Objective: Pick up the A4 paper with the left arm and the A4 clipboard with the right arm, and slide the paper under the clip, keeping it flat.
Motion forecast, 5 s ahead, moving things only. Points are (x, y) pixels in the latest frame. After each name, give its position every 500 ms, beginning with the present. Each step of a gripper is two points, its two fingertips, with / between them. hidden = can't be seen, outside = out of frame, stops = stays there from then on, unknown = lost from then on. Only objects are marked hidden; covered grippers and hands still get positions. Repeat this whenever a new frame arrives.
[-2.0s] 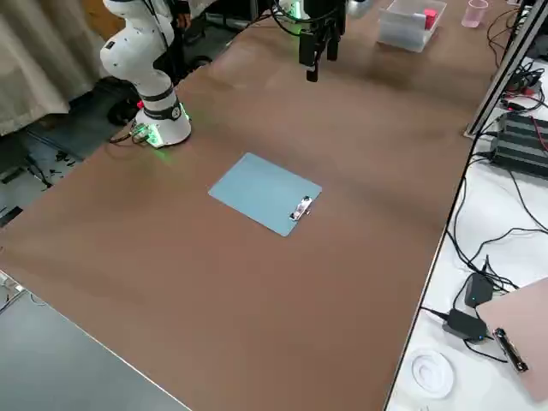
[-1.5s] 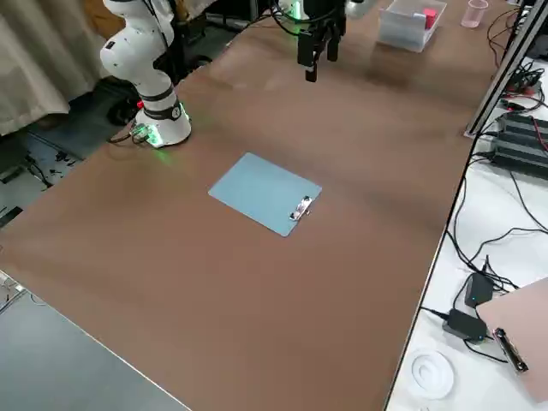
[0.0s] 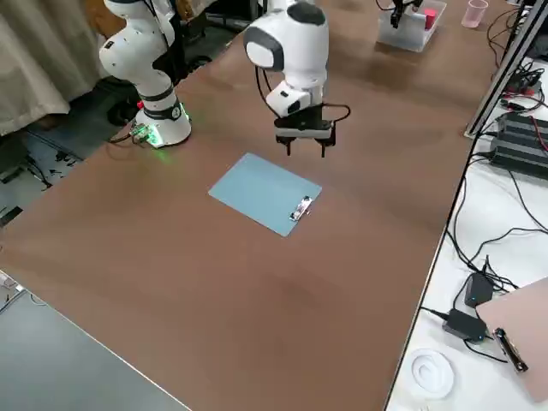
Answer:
blue clipboard: (265, 193) (265, 193) (265, 193) (265, 193) (265, 193) (266, 194) (267, 195) (268, 196) (275, 187) (291, 162) (307, 137)
white paper sheet: (403, 25) (407, 19) (411, 13) (412, 8) (412, 5) (412, 2) stops
robot's left gripper: (395, 26)/(401, 15) (398, 23)/(400, 20) (406, 12)/(406, 12) outside outside outside outside outside stops
robot's right gripper: (290, 152)/(321, 154) (295, 176)/(322, 180) (295, 194)/(320, 200) (295, 200)/(319, 207) (297, 203)/(321, 211) (295, 207)/(319, 216) (297, 208)/(317, 215) (305, 210)/(315, 213) (311, 211)/(312, 211) (319, 204)/(320, 204) (350, 164)/(351, 164)

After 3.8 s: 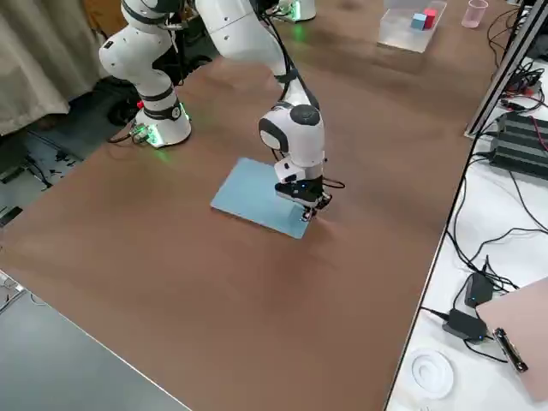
blue clipboard: (269, 197) (285, 172) (300, 147) (318, 121) (337, 93) (342, 88) (348, 83) (349, 83) (347, 86) (349, 89) (355, 91)
robot's right gripper: (308, 210)/(314, 212) (312, 211)/(312, 211) (337, 182)/(338, 182) (364, 140)/(365, 140) (381, 106)/(382, 106) (387, 91)/(388, 91) (386, 94)/(387, 93) (382, 95)/(383, 94) (380, 97)/(387, 96) (379, 94)/(397, 92) (375, 93)/(396, 91)

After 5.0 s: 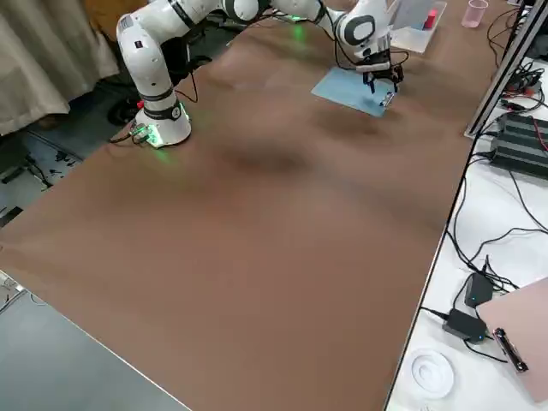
white paper sheet: (409, 9) (406, 18) (403, 27) (397, 39) (389, 56) (381, 60) (381, 61) (395, 60) (409, 59) (406, 63) (393, 69)
robot's left gripper: outside outside outside (402, 21)/(401, 21) (396, 33)/(396, 33) (381, 41)/(380, 41) (379, 38)/(379, 38) (410, 22)/(410, 22) (420, 29)/(420, 29) (403, 42)/(403, 42) (379, 53)/(379, 53)
robot's right gripper: (375, 93)/(396, 91) (378, 90)/(402, 85) (368, 96)/(392, 87) (334, 92)/(355, 81) (298, 100)/(319, 83) (274, 69)/(297, 51) (274, 59)/(297, 41) (300, 63)/(319, 44) (313, 79)/(330, 59) stops

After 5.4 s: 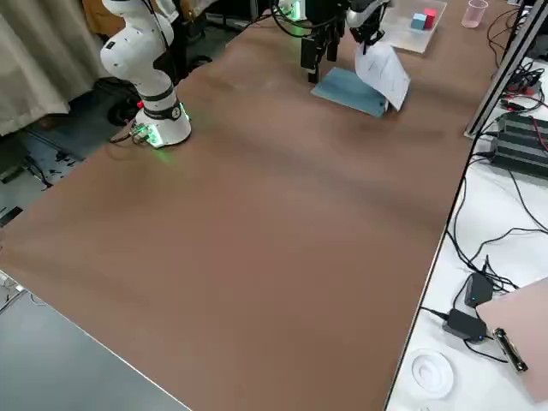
white paper sheet: (382, 74) (375, 77) (369, 80) (364, 83) (363, 85) (361, 86) (360, 87) (360, 87) (357, 87) (352, 88) (350, 88)
robot's left gripper: (366, 54)/(366, 53) (348, 56)/(348, 56) (349, 57)/(349, 57) (359, 58)/(359, 58) (358, 62)/(358, 62) (359, 64)/(358, 64) (354, 68)/(354, 68) (354, 68)/(353, 68) (361, 69)/(348, 62) (367, 42)/(349, 32) (394, 18)/(376, 8)

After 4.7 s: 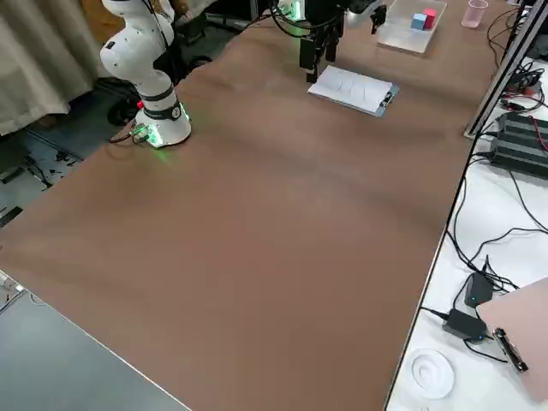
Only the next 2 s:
robot's left gripper: (375, 33)/(357, 24) (401, 1)/outside outside outside outside

